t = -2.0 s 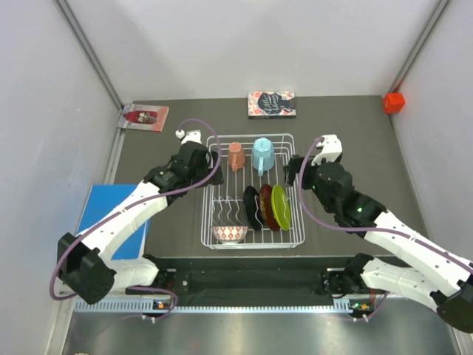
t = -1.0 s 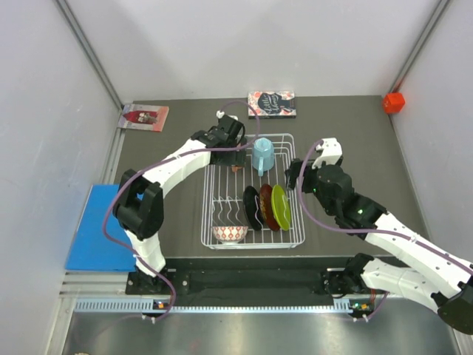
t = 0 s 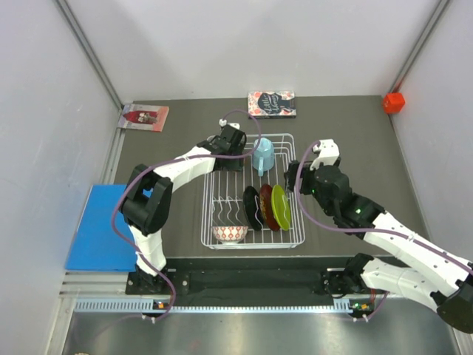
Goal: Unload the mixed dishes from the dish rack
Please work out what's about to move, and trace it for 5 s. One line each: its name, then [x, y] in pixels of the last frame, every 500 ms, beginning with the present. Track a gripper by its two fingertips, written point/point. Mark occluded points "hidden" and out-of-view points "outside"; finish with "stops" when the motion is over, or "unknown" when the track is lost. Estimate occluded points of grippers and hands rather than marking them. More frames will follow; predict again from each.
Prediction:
salmon pink mug: hidden [237, 156] [237, 156] [239, 155] [236, 151] [233, 140] [249, 139] [255, 137] [257, 136] [261, 136] [316, 123]
robot's left gripper: [228, 167]/[239, 168] [230, 170]/[236, 170] [226, 170]/[238, 171] [235, 171]/[237, 171] [231, 170]/[233, 170] [231, 152]/[234, 152] [255, 155]/[256, 155] [261, 157]/[262, 157] [263, 158]/[263, 158] [263, 159]/[263, 159] [233, 145]/[249, 143]
robot's right gripper: [285, 173]/[312, 170] [285, 176]/[312, 172] [285, 176]/[312, 173] [285, 179]/[312, 175] [284, 179]/[311, 175] [284, 176]/[310, 174] [281, 158]/[299, 156] [267, 154]/[277, 150] [259, 148]/[267, 145] [262, 142]/[263, 142] [318, 112]/[319, 112]

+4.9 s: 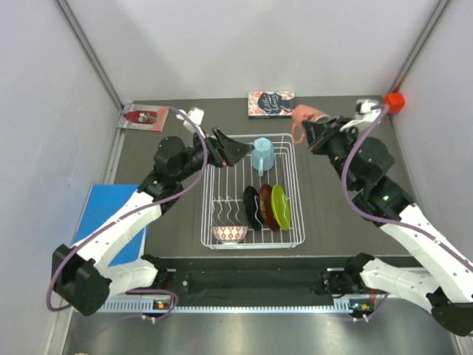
salmon pink mug: [308, 120] [372, 146] [378, 163] stops
light blue mug: [262, 155] [262, 155] [262, 155] [262, 155] [262, 155] [262, 155] [262, 155] [263, 155] [264, 155] [261, 151] [264, 136]
robot's left gripper: [239, 146]/[253, 145] [212, 161]/[232, 151] [201, 174]/[223, 164] [203, 180]/[225, 170] [204, 180]/[226, 171] [211, 171]/[233, 165] [249, 151]/[272, 151] [250, 160]/[269, 160] [260, 165]/[263, 165] [258, 164]/[261, 164] [256, 140]/[259, 140]
robot's right gripper: [305, 120]/[306, 120] [382, 134]/[383, 134] [375, 158]/[376, 158] [369, 160]/[372, 162] [369, 144]/[376, 151] [321, 106]/[344, 117] [292, 146]/[318, 148] [296, 146]/[323, 147] [296, 149]/[322, 150] [297, 149]/[323, 150] [292, 147]/[314, 149]

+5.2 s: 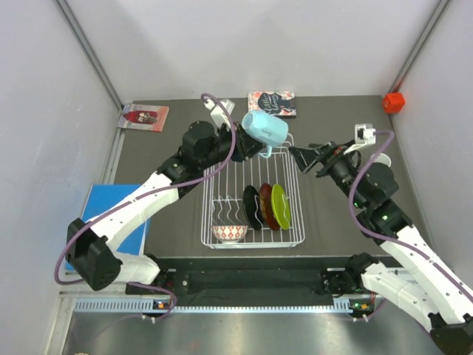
light blue mug: [265, 129] [275, 138] [277, 139] [291, 138] [344, 116] [356, 126] [353, 142] [355, 145] [353, 143] hidden [354, 143]
robot's left gripper: [263, 144]/[265, 145] [273, 154]/[274, 154] [275, 154]/[275, 154] [276, 160]/[278, 159] [240, 144]/[255, 136] [225, 171]/[246, 161] [219, 177]/[241, 168] [221, 181]/[243, 173] [222, 182]/[244, 174] [220, 180]/[242, 173] [206, 173]/[229, 165]
robot's right gripper: [290, 146]/[308, 144] [286, 147]/[300, 141] [278, 146]/[290, 141] [281, 148]/[282, 148] [343, 105]/[345, 105] [341, 128]/[342, 129] [344, 137]/[345, 138] [344, 138]/[354, 144] [334, 108]/[355, 122] [304, 135]/[327, 144] [278, 178]/[303, 176]

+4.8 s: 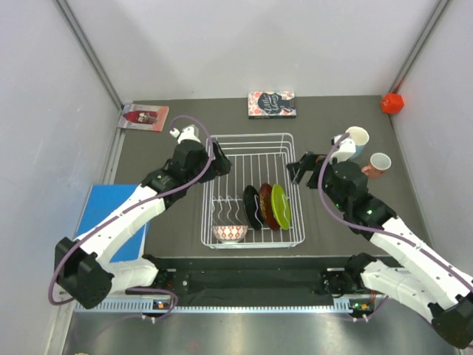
lime green plate: [281, 207] [281, 207] [281, 207] [281, 207] [278, 199] [292, 181] [286, 189] [272, 199] [260, 204] [254, 204] [243, 185]
robot's left gripper: [208, 172]/[230, 164] [206, 174]/[229, 167] [205, 180]/[228, 173] [206, 181]/[229, 175] [206, 182]/[229, 176] [205, 177]/[228, 171] [207, 156]/[232, 153] [228, 165]/[247, 170] [234, 185]/[247, 193] [243, 192]/[243, 192] [235, 179]/[235, 179]
robot's right gripper: [288, 165]/[313, 165] [269, 201]/[290, 195] [271, 205]/[285, 201] [273, 205]/[276, 204] [270, 202]/[270, 202] [281, 182]/[282, 181] [277, 211]/[277, 210] [268, 220]/[269, 220] [259, 225]/[259, 225] [252, 227]/[252, 227] [252, 228]/[266, 203]

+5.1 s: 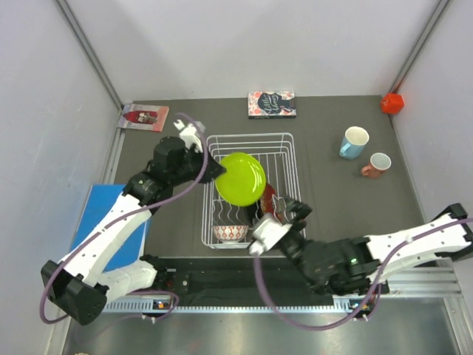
lime green plate: [240, 179] [188, 143] [181, 143] [181, 145] stops
red floral plate: [270, 207] [270, 207] [270, 207] [270, 207] [270, 207] [270, 207] [271, 207] [272, 206] hidden hidden [275, 187]
robot's left gripper: [224, 169]/[224, 169] [172, 146]/[172, 146] [164, 147]/[165, 147] [166, 148]/[169, 145] [162, 166]/[174, 152] [155, 143]/[168, 127] [170, 172]/[186, 159] [170, 175]/[186, 163] [173, 176]/[188, 164] [180, 179]/[195, 169] [188, 153]/[203, 144]
robot's right gripper: [255, 217]/[279, 191] [291, 185]/[321, 172] [284, 194]/[312, 182] [275, 201]/[303, 187] [272, 202]/[300, 188] [267, 180]/[296, 172] [256, 204]/[272, 194] [258, 206]/[262, 203] [260, 203]/[260, 203] [257, 199]/[257, 199] [271, 204]/[272, 204]

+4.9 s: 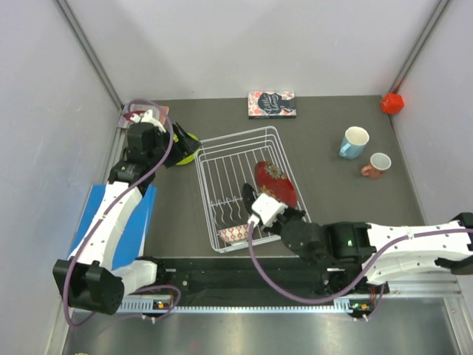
red floral plate: [276, 185] [271, 202] [266, 203] [265, 202] [261, 197] [214, 155] [162, 137] [141, 144] [147, 144] [148, 149] [147, 151]
robot's left gripper: [185, 153]/[200, 144] [219, 160]/[236, 159] [236, 186]/[250, 189] [248, 194]/[250, 195] [247, 191]/[247, 191] [183, 146]/[183, 146] [145, 143]/[145, 143] [124, 152]/[124, 152] [135, 153]/[135, 153] [133, 161]/[137, 151] [127, 167]/[134, 147]
robot's right gripper: [271, 201]/[271, 200] [271, 222]/[271, 222] [266, 223]/[266, 222] [263, 223]/[263, 222] [262, 228]/[268, 209] [278, 197]/[312, 177] [284, 196]/[318, 181] [289, 199]/[321, 187] [279, 206]/[311, 191] [277, 208]/[309, 192] [276, 209]/[306, 193]

